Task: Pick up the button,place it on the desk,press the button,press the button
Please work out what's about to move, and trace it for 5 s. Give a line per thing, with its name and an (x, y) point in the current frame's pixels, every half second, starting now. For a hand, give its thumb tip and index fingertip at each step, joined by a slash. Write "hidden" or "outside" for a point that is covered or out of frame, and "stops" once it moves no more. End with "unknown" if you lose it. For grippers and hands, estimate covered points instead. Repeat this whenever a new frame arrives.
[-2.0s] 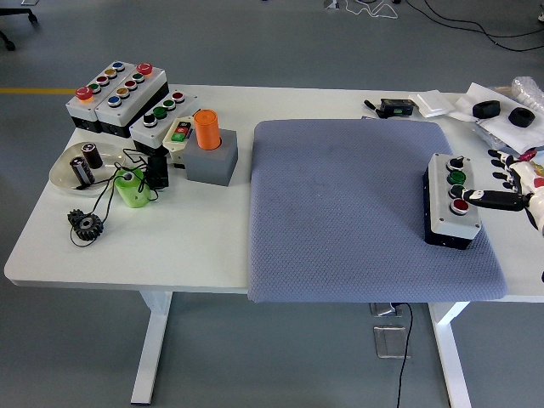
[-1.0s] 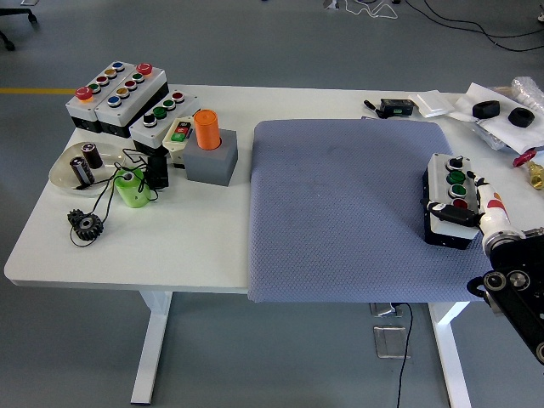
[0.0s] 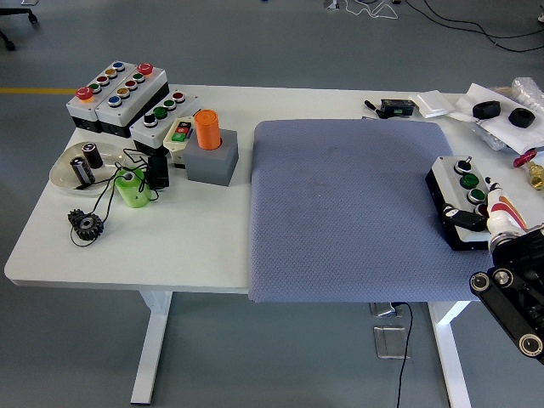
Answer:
white and black four-button control box: (462, 203) (462, 193) (433, 166) (371, 190) (348, 218) (346, 226) (354, 228) (359, 226) (361, 225) (363, 222) (364, 220)
five-fingered robot hand: (443, 207)/(486, 178) (446, 200)/(483, 168) (422, 178)/(448, 135) (369, 210)/(366, 156) (352, 240)/(337, 188) (353, 247)/(332, 197) (361, 248)/(342, 200) (367, 245)/(348, 195) (373, 243)/(351, 186) (386, 237)/(365, 179) (399, 229)/(380, 167)

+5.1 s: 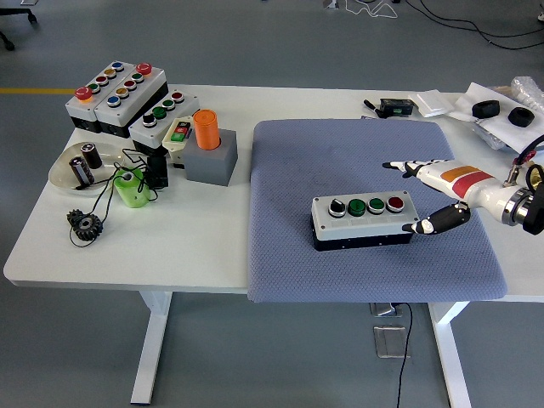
five-fingered robot hand: (402, 228)/(382, 165) (407, 213)/(401, 165) (400, 218)/(395, 195) (395, 224)/(394, 203) (391, 222)/(390, 201) (381, 219)/(379, 199) (376, 221)/(374, 200) (403, 168)/(399, 152) (474, 121)/(463, 113) outside outside

